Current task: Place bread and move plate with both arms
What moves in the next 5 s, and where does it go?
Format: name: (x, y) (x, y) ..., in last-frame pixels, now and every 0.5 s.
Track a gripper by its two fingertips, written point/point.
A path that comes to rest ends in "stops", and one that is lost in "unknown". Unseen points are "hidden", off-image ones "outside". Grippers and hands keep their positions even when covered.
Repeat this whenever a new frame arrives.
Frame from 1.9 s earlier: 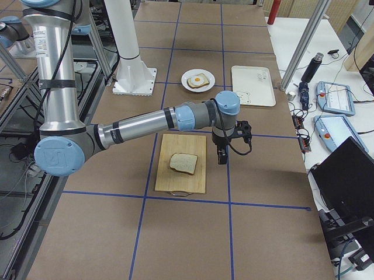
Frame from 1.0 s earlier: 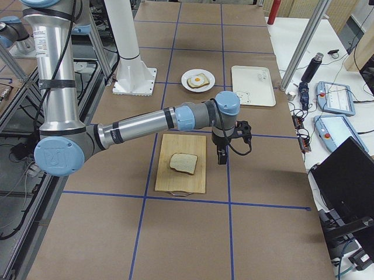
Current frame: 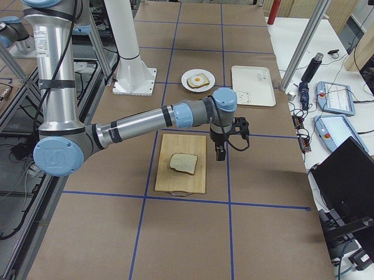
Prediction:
plain bread slice: (183, 163) (183, 163) (183, 163) (183, 163) (183, 163) (183, 163) (183, 163) (184, 163) (184, 162) (186, 157) (189, 152)
robot's right gripper: (215, 142)/(219, 160) (214, 141)/(217, 158) (208, 147)/(214, 164) (201, 155)/(204, 172) (198, 162)/(196, 179) (192, 162)/(189, 177) (188, 164)/(185, 177) (187, 169)/(186, 174) (187, 170)/(187, 171) (189, 164)/(189, 164) (196, 149)/(196, 149)

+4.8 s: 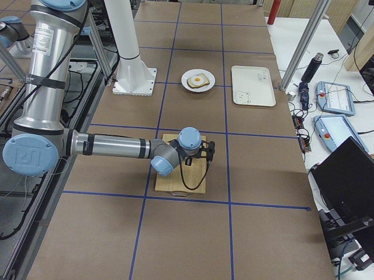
plain bread slice: (189, 152) hidden hidden hidden (199, 76) (198, 77) stops
robot's right gripper: (191, 156)/(191, 156) (206, 134)/(206, 134) (218, 104)/(218, 105) (215, 83)/(215, 84) (204, 75)/(204, 75) (200, 76)/(200, 76) (199, 76)/(199, 76) (200, 77)/(200, 77) stops

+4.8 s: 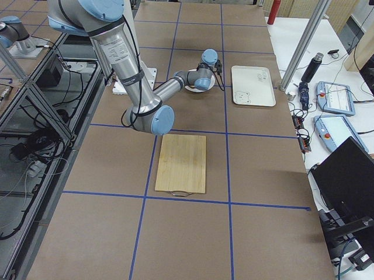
robot's left gripper: outside/(213, 2) outside/(213, 2) outside/(213, 2) outside/(216, 3) (216, 12)/(217, 14) (213, 25)/(215, 27) (204, 42)/(206, 45) (201, 53)/(204, 54) (202, 59)/(205, 57) (197, 65)/(200, 62) (193, 69)/(196, 67)
robot's right gripper: (200, 79)/(200, 80) (200, 79)/(200, 80) (200, 75)/(201, 83) (209, 78)/(210, 89) (223, 93)/(223, 108) (230, 113)/(233, 128) (225, 130)/(228, 147) (222, 133)/(225, 150) stops

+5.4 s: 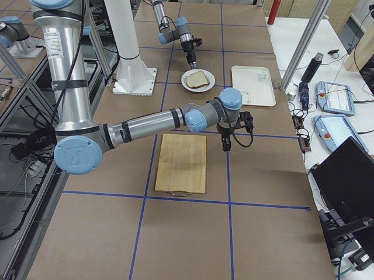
plain bread slice: (198, 79) (198, 79) (198, 79) (198, 80) (198, 81) (199, 82) (207, 79) (219, 75) (236, 75) (252, 78) (254, 79)
white round plate: (198, 80) (198, 80) (198, 81) (199, 82) (199, 82) (199, 82) (208, 78) (218, 74) (235, 75) (249, 78) (251, 80)
toast with fried egg: (198, 80) (198, 80) (198, 81) (199, 82) (199, 82) (199, 82) (208, 79) (218, 75) (235, 76) (249, 79) (252, 80)
robot's left gripper: (192, 71)/(194, 70) (192, 73)/(194, 72) (192, 74)/(194, 73) (192, 75)/(193, 74) (191, 75)/(191, 75) (191, 72)/(192, 72) (200, 68)/(200, 67) (210, 64)/(210, 64) (226, 69)/(226, 69) (235, 73)/(236, 72) (238, 75)/(238, 75)

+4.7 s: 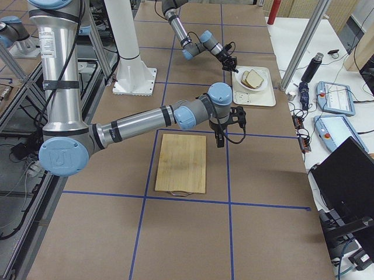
robot's left gripper: (237, 74)/(238, 74) (238, 76)/(238, 75) (236, 77)/(240, 74) (226, 70)/(235, 64) (218, 60)/(225, 55) (222, 45)/(224, 45) (231, 22)/(230, 28) (229, 6)/(227, 13) (219, 1)/(217, 6) (215, 1)/(212, 7) (218, 3)/(215, 8)
robot's right gripper: (217, 128)/(220, 145) (217, 128)/(220, 145) (217, 127)/(220, 144) (218, 127)/(221, 144) (218, 126)/(221, 143) (219, 125)/(222, 142) (220, 125)/(223, 142) (221, 134)/(224, 151) (216, 142)/(219, 159) (215, 142)/(218, 158) (219, 136)/(223, 152)

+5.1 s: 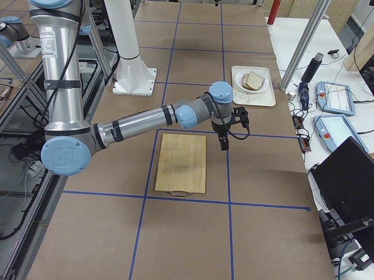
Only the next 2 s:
robot's right gripper: (219, 134)/(224, 150) (221, 129)/(226, 145) (222, 128)/(226, 144) stops

